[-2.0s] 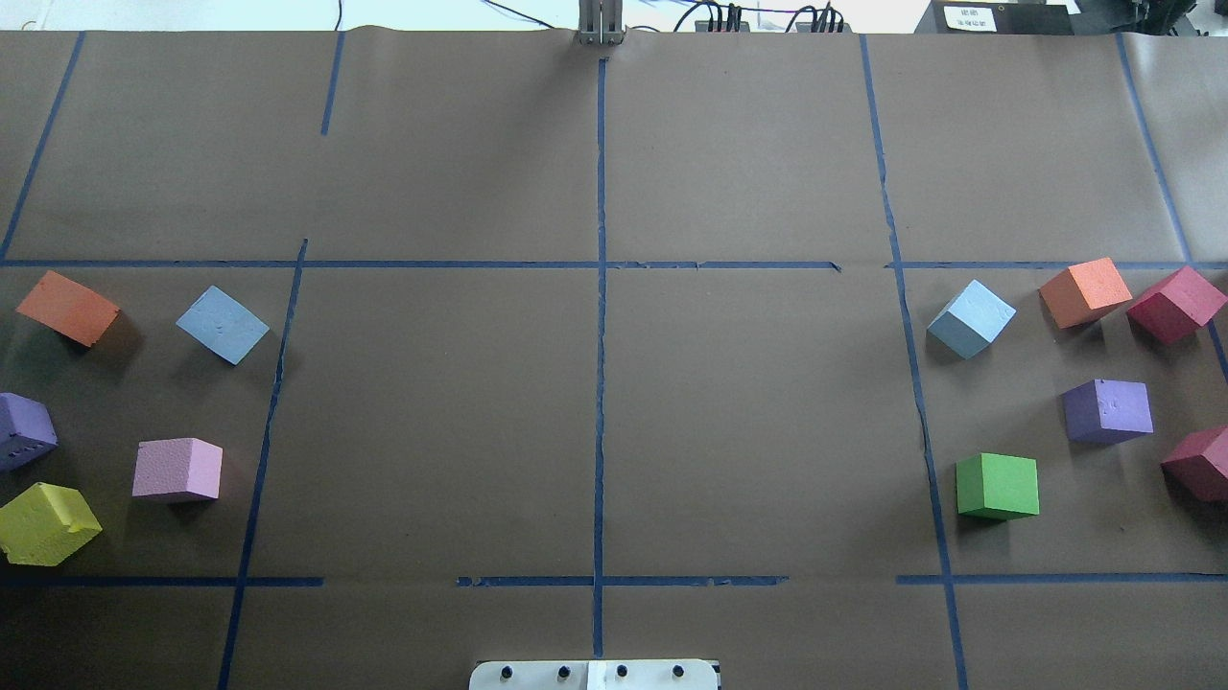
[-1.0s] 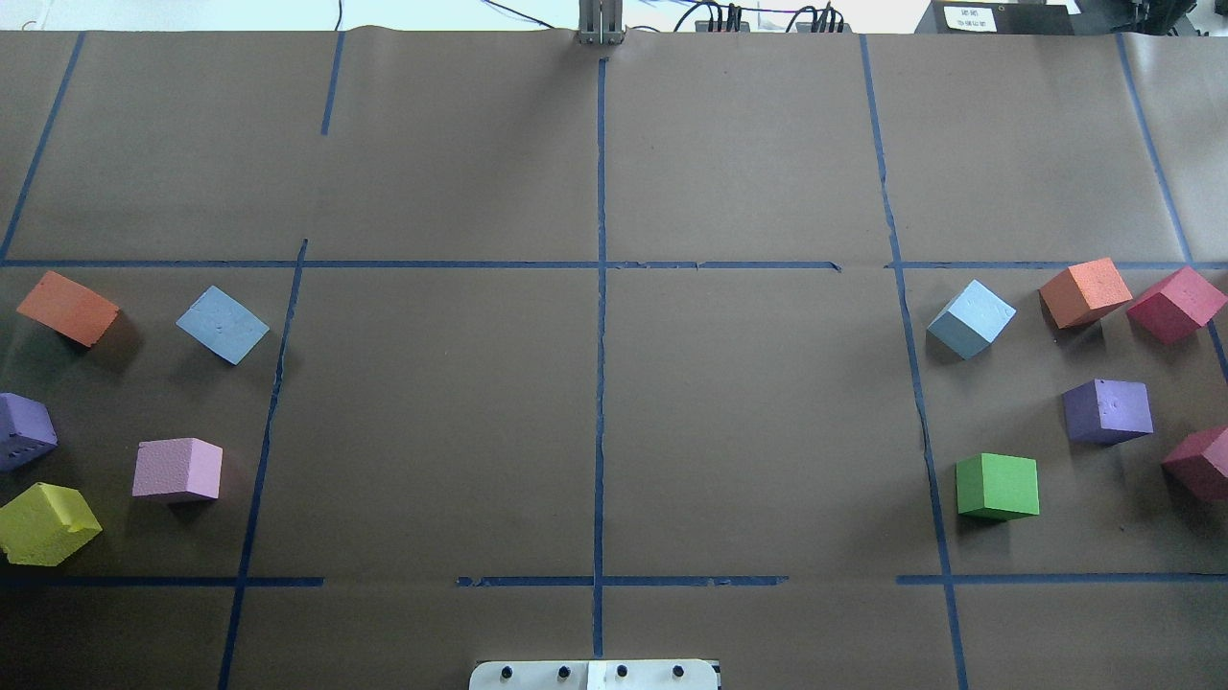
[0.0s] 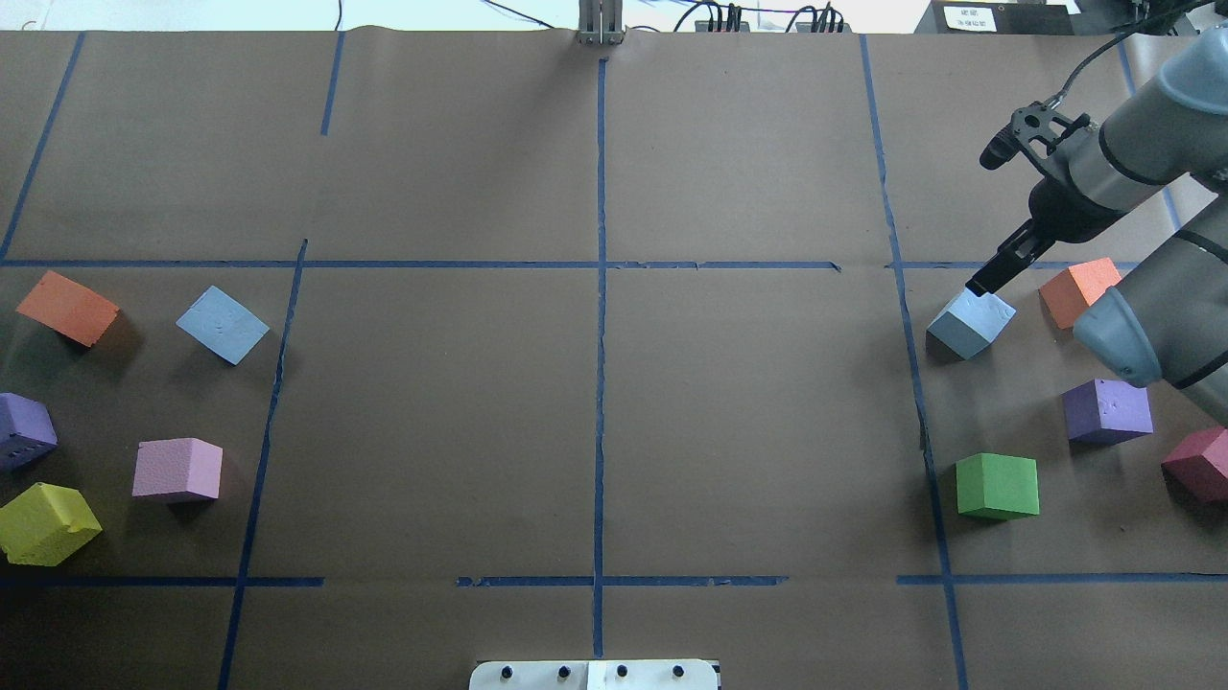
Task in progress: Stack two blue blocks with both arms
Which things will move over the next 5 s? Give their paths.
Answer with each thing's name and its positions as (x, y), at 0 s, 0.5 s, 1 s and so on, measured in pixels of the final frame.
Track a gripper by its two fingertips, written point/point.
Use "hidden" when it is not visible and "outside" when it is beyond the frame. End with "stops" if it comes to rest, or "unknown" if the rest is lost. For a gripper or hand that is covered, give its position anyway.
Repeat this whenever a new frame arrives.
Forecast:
light blue block: (971, 318) (971, 318) (970, 318) (962, 318) (853, 304) (693, 299) (608, 309) (594, 312) stops
robot's right gripper: (971, 289)/(1013, 247) (964, 322)/(1004, 282) (958, 339)/(997, 300) (951, 336)/(978, 314) (851, 311)/(885, 301) (672, 302)/(711, 305) (581, 311)/(620, 317) (555, 311)/(618, 318) (576, 257)/(651, 263) (799, 208)/(874, 200) (1134, 242)/(1193, 210)

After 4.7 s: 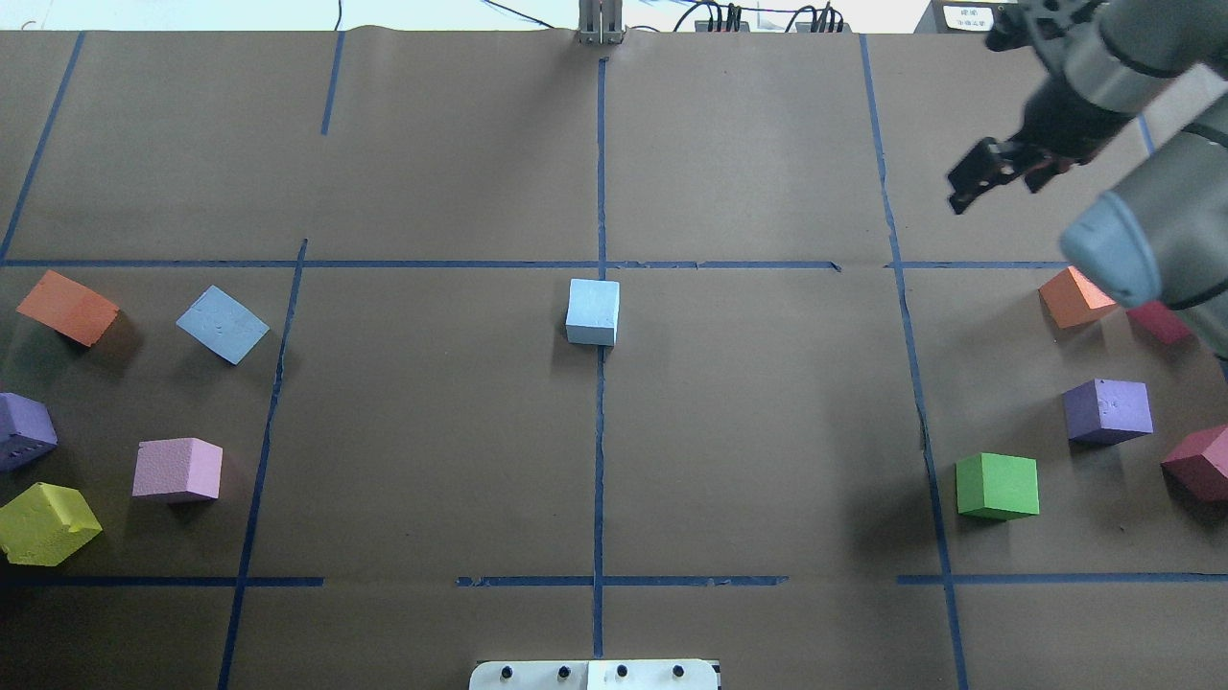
light blue block: (223, 324) (223, 324) (223, 324) (223, 324) (223, 324) (223, 324) (229, 324) (277, 296) (388, 264) (538, 249) (584, 275)
robot's left gripper: outside outside outside (85, 289)/(138, 324) (183, 314)/(237, 346) (196, 320)/(250, 350) (213, 328)/(256, 352) (251, 311)/(282, 328) (370, 261)/(408, 272) (526, 256)/(567, 261) (568, 285)/(609, 290)
robot's right gripper: (960, 210)/(1029, 190) outside outside stops

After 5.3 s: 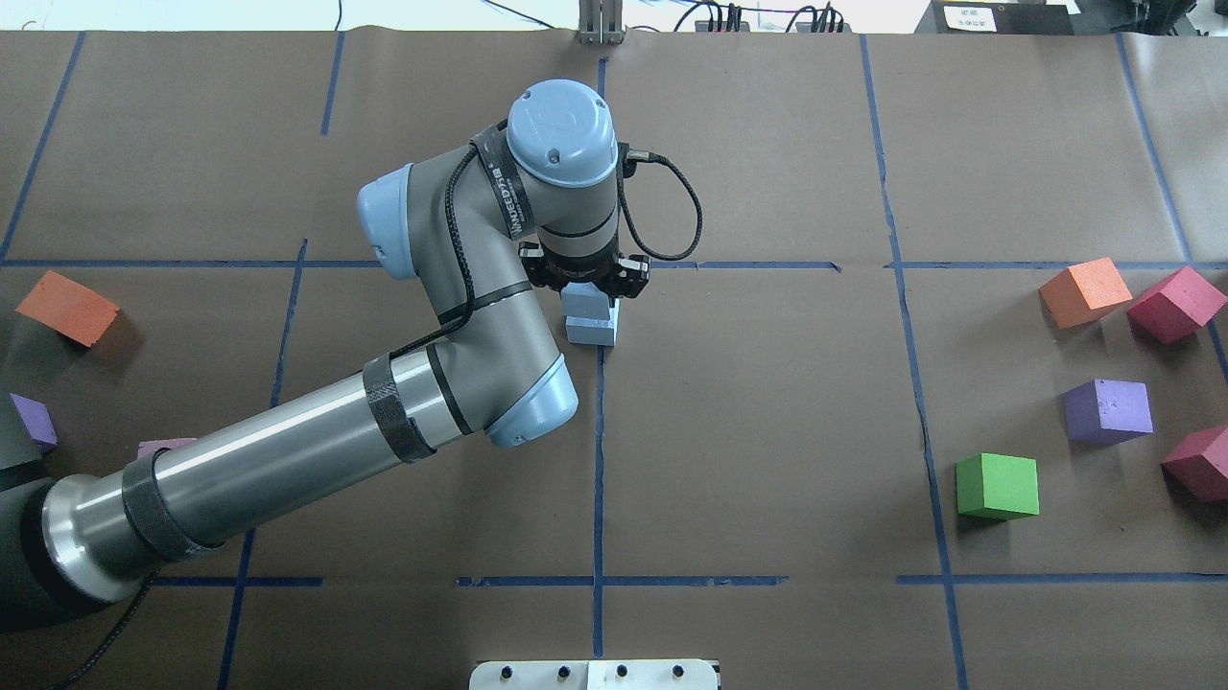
robot's left gripper: (568, 294)/(609, 299) (566, 304)/(617, 311) (557, 291)/(630, 299) (472, 248)/(547, 256) (189, 211)/(253, 242) outside outside outside stops

